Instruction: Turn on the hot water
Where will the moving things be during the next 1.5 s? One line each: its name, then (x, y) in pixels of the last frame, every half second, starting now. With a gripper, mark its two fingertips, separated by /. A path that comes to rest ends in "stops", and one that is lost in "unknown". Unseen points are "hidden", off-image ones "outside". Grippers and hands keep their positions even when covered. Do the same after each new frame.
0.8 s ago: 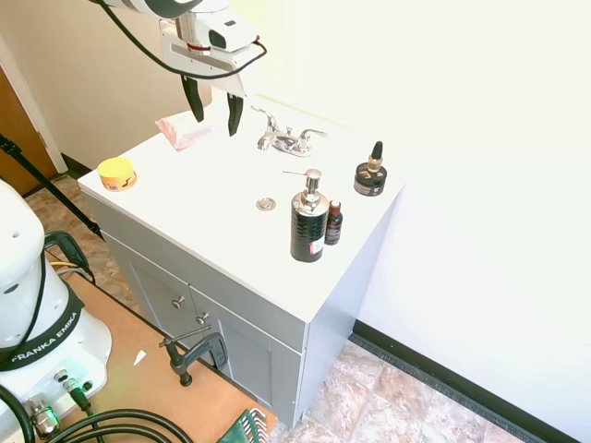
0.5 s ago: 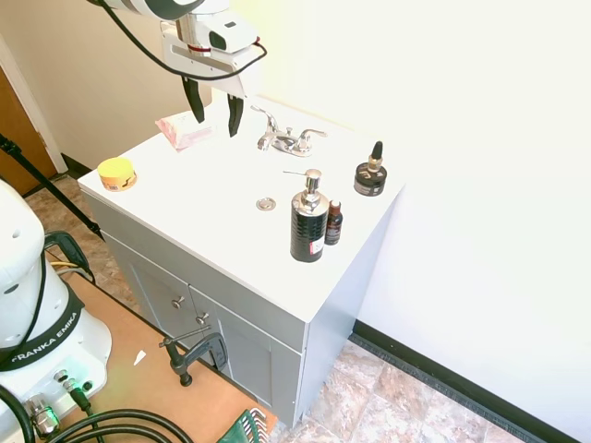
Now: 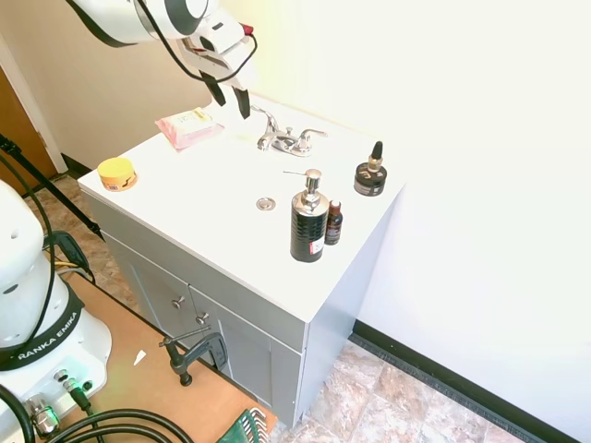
robot gripper: (223, 105)/(246, 118) (246, 99)/(267, 111) (261, 104)/(281, 115) (260, 110)/(280, 121)

